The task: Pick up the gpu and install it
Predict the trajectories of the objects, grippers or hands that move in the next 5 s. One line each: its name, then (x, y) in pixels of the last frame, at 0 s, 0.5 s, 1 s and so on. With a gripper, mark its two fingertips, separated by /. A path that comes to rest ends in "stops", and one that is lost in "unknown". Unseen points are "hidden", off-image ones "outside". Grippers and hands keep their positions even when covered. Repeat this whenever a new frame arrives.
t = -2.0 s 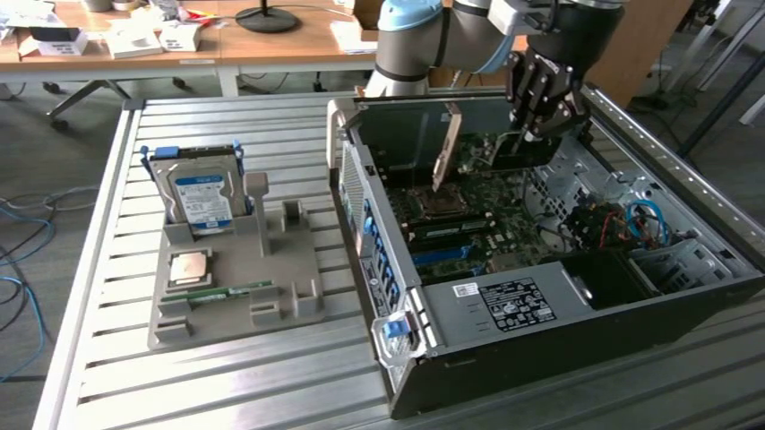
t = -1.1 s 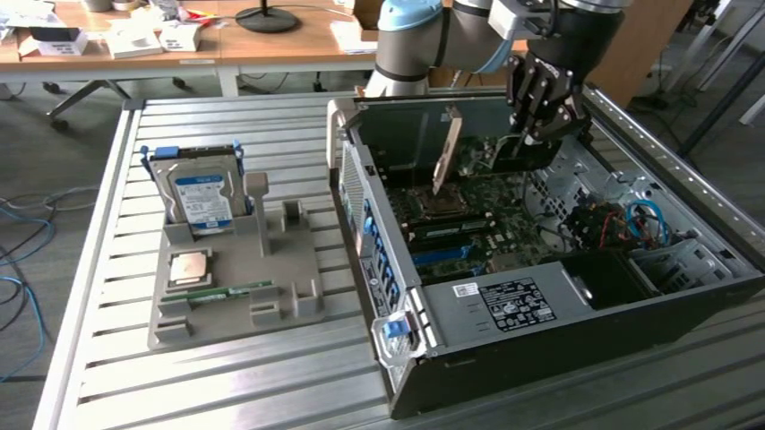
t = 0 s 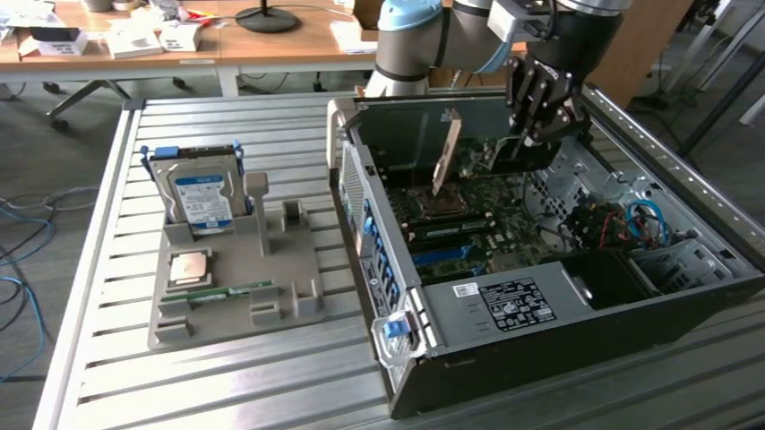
graphics card with metal bracket: (497, 158) (497, 159) (497, 160) (496, 162) (494, 167) (491, 172) (489, 177) (488, 179) (487, 181) stops
gripper: (514, 145)/(520, 153) (514, 145)/(520, 154) (514, 146)/(520, 154) (513, 149)/(519, 158) (511, 153)/(517, 161) (509, 157)/(515, 166) (507, 162)/(513, 170) (505, 166)/(511, 174) stops

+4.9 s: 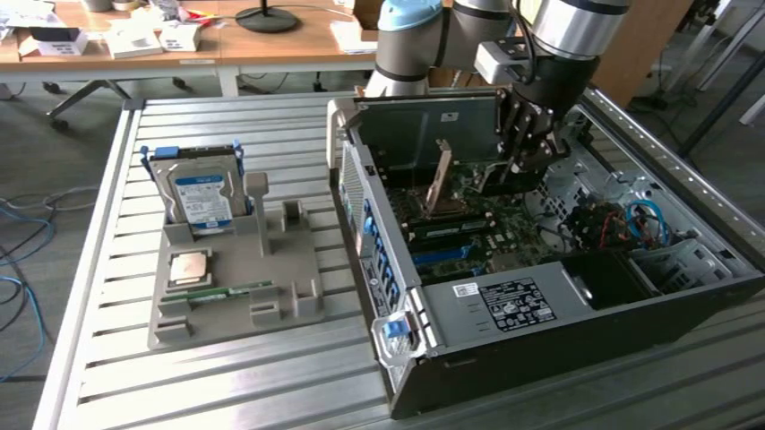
graphics card with metal bracket: (485, 185) (485, 186) (485, 187) (485, 187) (484, 189) (483, 193) (481, 196) (481, 199) stops
gripper: (503, 170)/(509, 178) (503, 171)/(509, 180) (504, 173)/(510, 181) (504, 173)/(510, 181) (503, 175)/(509, 183) (502, 177)/(508, 186) (501, 181)/(506, 190) (500, 184)/(505, 193) stops

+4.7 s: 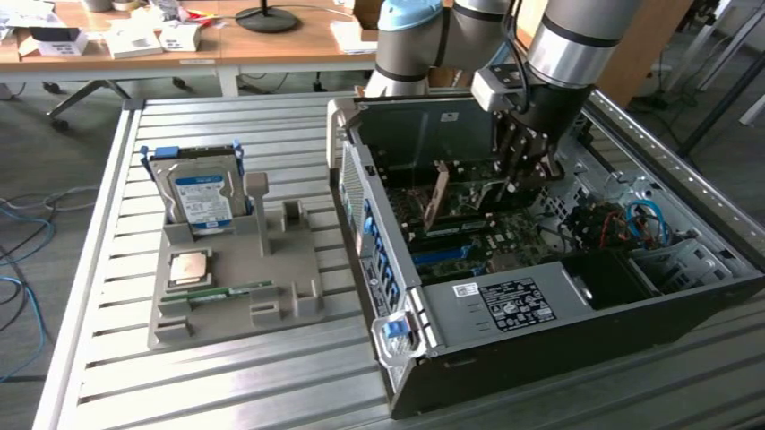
graphics card with metal bracket: (480, 203) (481, 205) (482, 205) (481, 206) (479, 207) (477, 209) (476, 209) (475, 209) (470, 211) (467, 213) (464, 214)
gripper: (500, 188)/(506, 196) (502, 190)/(507, 199) (502, 191)/(508, 200) (501, 191)/(506, 200) (499, 193)/(505, 202) (499, 195)/(504, 203) (499, 195)/(504, 203) (497, 195)/(502, 204) (491, 196)/(497, 205) (489, 198)/(494, 207) (486, 201)/(491, 210)

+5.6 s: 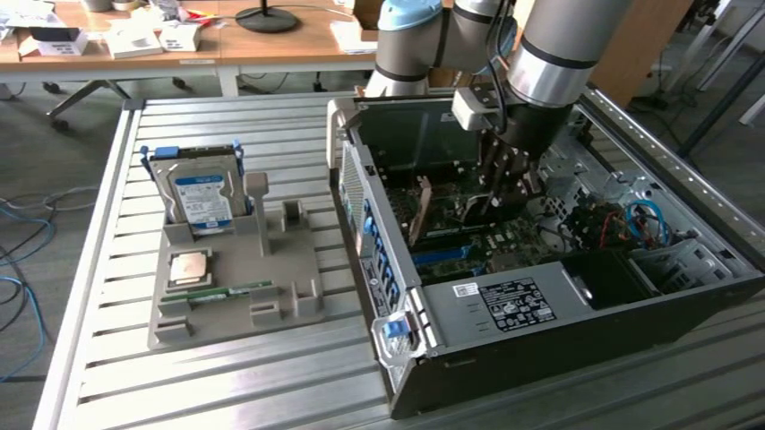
graphics card with metal bracket: (463, 216) (462, 217) (461, 218) (460, 220) (459, 221) (457, 223) (456, 224) (455, 225) (453, 227) stops
gripper: (486, 201)/(491, 210) (485, 202)/(490, 211) (483, 204)/(489, 213) (482, 206)/(487, 215) (482, 207)/(487, 216) (482, 209)/(487, 218) (479, 210)/(484, 219) (478, 212)/(483, 221) (476, 214)/(481, 224) stops

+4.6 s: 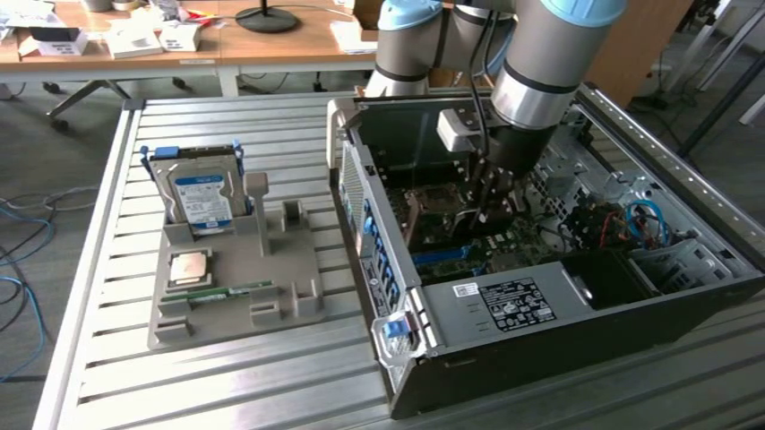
graphics card with metal bracket: (451, 229) (449, 231) (447, 232) (446, 232) (444, 233) (443, 234) (442, 234) (441, 235) stops
gripper: (474, 216)/(479, 225) (472, 217)/(477, 226) (470, 218)/(475, 227) (469, 219)/(474, 228) (468, 220)/(472, 229) (467, 221)/(472, 230) (467, 222)/(471, 231) (465, 222)/(469, 232) stops

